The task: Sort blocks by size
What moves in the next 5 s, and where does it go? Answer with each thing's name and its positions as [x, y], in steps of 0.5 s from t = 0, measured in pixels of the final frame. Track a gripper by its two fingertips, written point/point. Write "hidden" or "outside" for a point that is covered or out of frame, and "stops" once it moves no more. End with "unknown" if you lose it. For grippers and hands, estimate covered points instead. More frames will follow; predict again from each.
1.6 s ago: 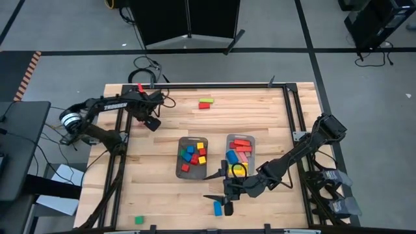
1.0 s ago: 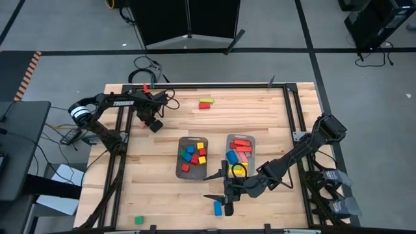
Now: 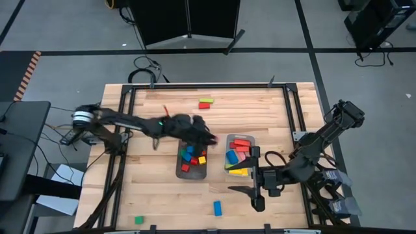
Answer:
pink long block: [214, 139] [226, 145] [237, 152] [244, 155] [244, 155] [244, 155] [244, 155] hidden hidden hidden hidden
blue rectangular block: [218, 208] [218, 208] [218, 208] [218, 208] hidden hidden hidden hidden hidden [233, 147] [233, 147]
robot's left gripper: [216, 137]/[216, 141] [237, 148]/[238, 154] [216, 135]/[216, 145] [192, 148]/[192, 157] [186, 162]/[184, 172] [181, 173]/[178, 183] [173, 183]/[171, 191] [163, 188]/[162, 197] [146, 212]/[145, 222] [134, 223]/outside [136, 212]/[138, 230]
robot's right gripper: [228, 187]/[228, 169] [230, 189]/[229, 171] [229, 197]/[227, 179] [220, 215]/[212, 201] [224, 215]/[212, 209] [224, 213]/[212, 209] [224, 213]/[217, 210] [214, 205]/[209, 201] [224, 168]/[220, 162] [242, 156]/[241, 145] [235, 159]/[234, 144]

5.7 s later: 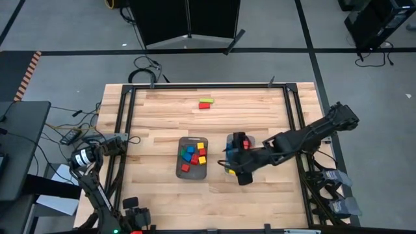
robot's left gripper: [140, 214]/[141, 223] [163, 192]/[165, 199] [195, 159]/[196, 166] [198, 142]/[201, 150] [199, 128]/[203, 141] [191, 114]/[195, 125] stops
robot's right gripper: [226, 166]/[224, 152] [230, 181]/[227, 164] [234, 180]/[234, 163] [215, 141]/[217, 126] [210, 108]/[210, 96] [211, 104]/[213, 94] [208, 107]/[210, 97] [211, 108]/[211, 99] [209, 117]/[207, 107] stops

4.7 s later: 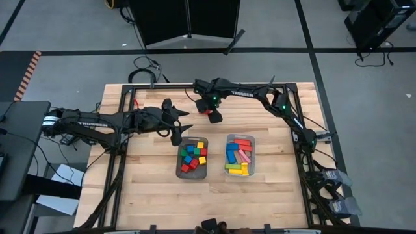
lime green long block: hidden hidden hidden hidden [204, 101] [204, 105] [204, 103] [224, 121] [241, 138] [249, 150] [250, 152]
robot's left gripper: [189, 113]/[193, 125] [190, 113]/[193, 124] [190, 113]/[194, 124] [190, 111]/[194, 122] [190, 111]/[194, 122] [190, 111]/[194, 122] [190, 112]/[194, 123] [186, 113]/[192, 122] [191, 109]/[198, 115] [197, 110]/[206, 117] [195, 115]/[205, 121]
robot's right gripper: [209, 118]/[207, 109] [210, 118]/[207, 109] [205, 112]/[202, 103] [203, 105]/[203, 96] [205, 109]/[206, 100] [208, 110]/[208, 107] [209, 108]/[209, 105] [226, 112]/[226, 108] [248, 147]/[248, 140] [245, 153]/[245, 138] [253, 143]/[253, 129]

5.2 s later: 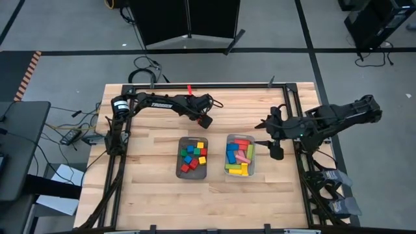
red rectangular block: [202, 118] hidden [233, 143] [239, 153] stops
robot's left gripper: [195, 115]/[203, 120] [200, 116]/[203, 119] [232, 140]/[233, 145] [234, 142]/[235, 157] [206, 128]/[206, 129] [167, 131]/[167, 131] [166, 138]/[166, 138] stops
robot's right gripper: [255, 143]/[255, 129] [261, 138]/[260, 124] [271, 126]/[270, 113] [262, 131]/[262, 117] [250, 133]/[250, 129] [263, 138]/[263, 138] [264, 141]/[264, 141] [261, 145]/[261, 142] stops

